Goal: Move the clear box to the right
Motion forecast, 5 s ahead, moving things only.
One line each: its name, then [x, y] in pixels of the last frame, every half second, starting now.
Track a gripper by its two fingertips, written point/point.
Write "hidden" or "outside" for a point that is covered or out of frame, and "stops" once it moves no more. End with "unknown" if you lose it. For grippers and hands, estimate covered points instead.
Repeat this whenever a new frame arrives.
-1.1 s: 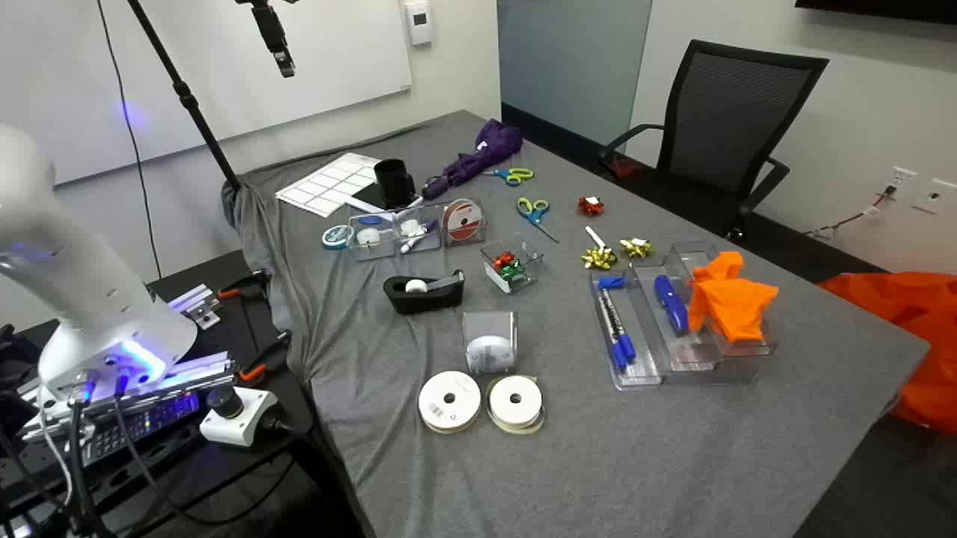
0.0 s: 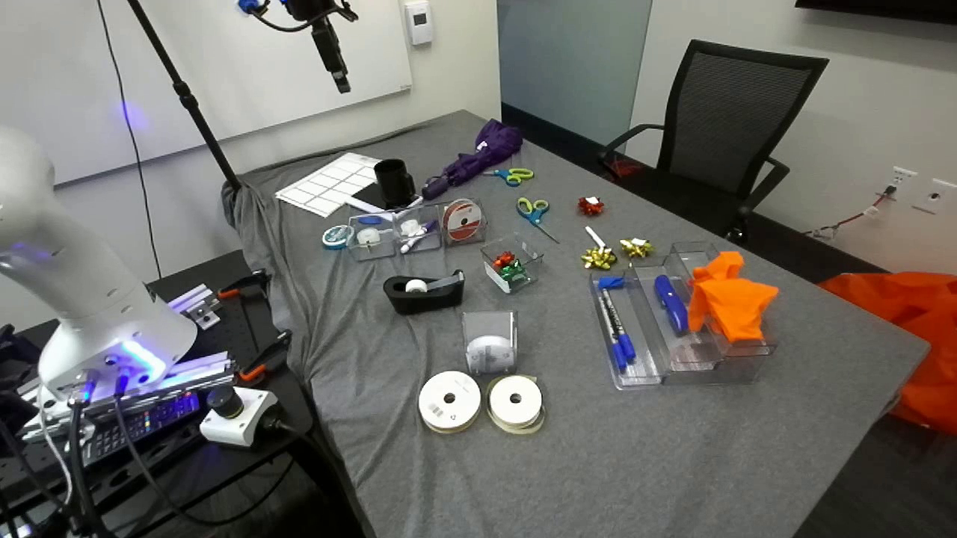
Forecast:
gripper: [347, 88]/[343, 73] [383, 104]/[381, 82] [410, 109]/[410, 84] [410, 107]/[409, 83] [429, 114]/[425, 89] [467, 153]/[457, 131] [490, 187]/[470, 167] [515, 205]/[487, 183] [515, 208]/[488, 186] [519, 233]/[495, 211] [526, 249]/[502, 227]

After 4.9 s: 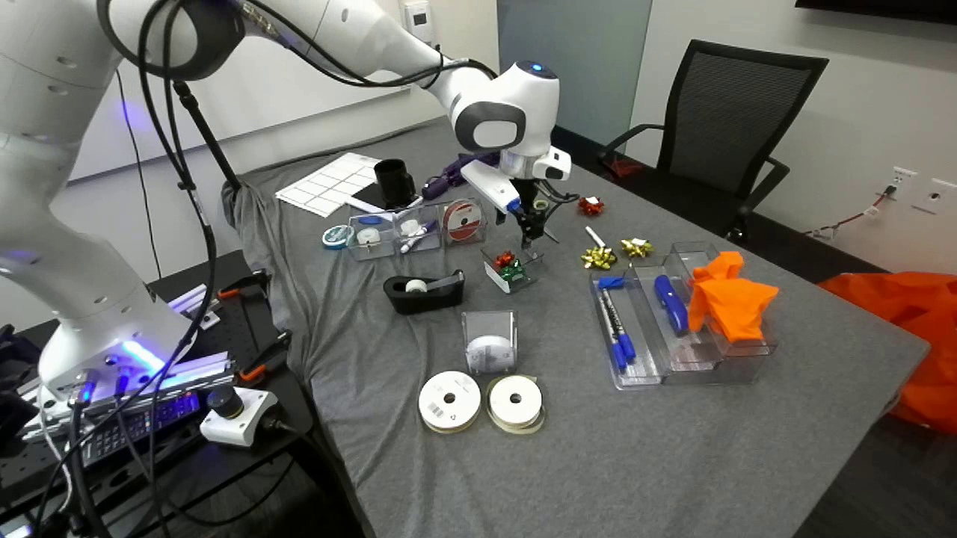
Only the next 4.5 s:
clear box with gift bows: [513, 263] [513, 263] [517, 263] [524, 260] [528, 262] [541, 274] [549, 301] [558, 325] [568, 336] [568, 336]
gripper: [526, 247]/[502, 225] [521, 255]/[506, 241] [517, 248]/[515, 245] [523, 242]/[522, 241] [532, 249]/[531, 248] [554, 250]/[554, 248] [565, 289]/[565, 288] [572, 303]/[571, 301] [576, 311]/[572, 297] unknown

